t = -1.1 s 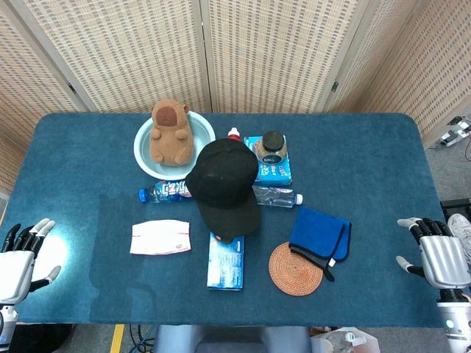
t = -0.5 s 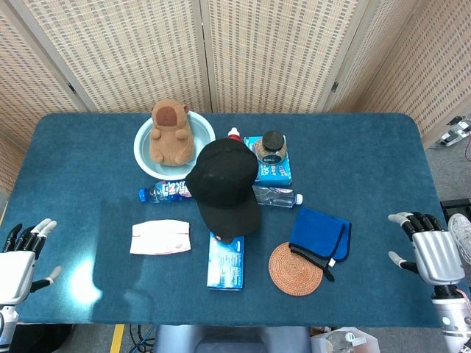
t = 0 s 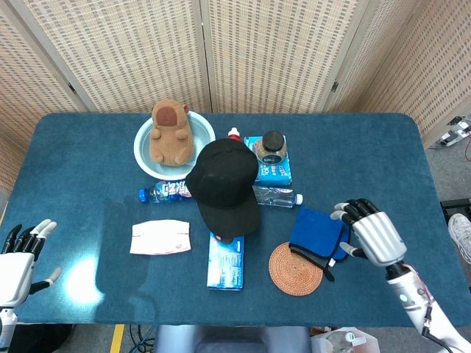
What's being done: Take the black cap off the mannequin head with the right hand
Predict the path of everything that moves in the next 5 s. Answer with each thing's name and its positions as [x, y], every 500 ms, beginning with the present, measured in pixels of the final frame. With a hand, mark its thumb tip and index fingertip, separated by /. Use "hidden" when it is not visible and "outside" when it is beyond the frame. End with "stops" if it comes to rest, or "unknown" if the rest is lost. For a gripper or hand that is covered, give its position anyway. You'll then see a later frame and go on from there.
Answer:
black baseball cap: [224, 187] [224, 187] [224, 187] [224, 187] [224, 187] [221, 186] [221, 184] [224, 184] [225, 182] [223, 171] [222, 149]
right robot hand: [341, 244]/[331, 215] [297, 237]/[285, 212] [272, 236]/[259, 214] [258, 234]/[243, 214] [251, 232]/[235, 213] [244, 231]/[226, 213] [244, 229]/[228, 212] [249, 227]/[236, 210] [253, 218]/[241, 201] [248, 197]/[238, 181] [248, 174]/[240, 158]

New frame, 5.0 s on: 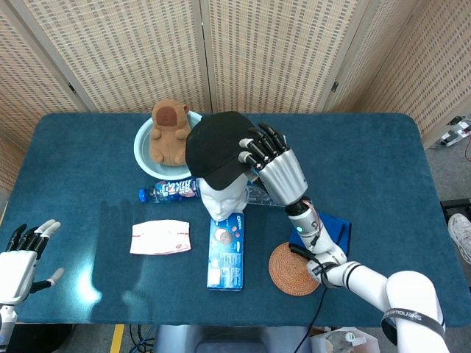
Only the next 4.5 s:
black baseball cap: [222, 149] [240, 121] [294, 124] [344, 149] [333, 166] [322, 177] [321, 180] [323, 184] [325, 190] [325, 190]
left robot hand: [63, 268]/[60, 223] [62, 268]/[60, 222] [65, 269]/[64, 223] [70, 270]/[69, 224] [72, 269]/[71, 224] [71, 269]/[70, 225] [71, 270]/[70, 225] [69, 272]/[69, 226] [70, 272]/[69, 227] [68, 270]/[66, 225]
right robot hand: [248, 174]/[240, 158] [262, 155]/[260, 135] [316, 159]/[314, 142] [360, 179]/[361, 164] [349, 191]/[348, 178] [331, 207]/[329, 192] [337, 215]/[334, 191] [343, 223]/[337, 178] [353, 237]/[347, 194] [373, 243]/[369, 199]

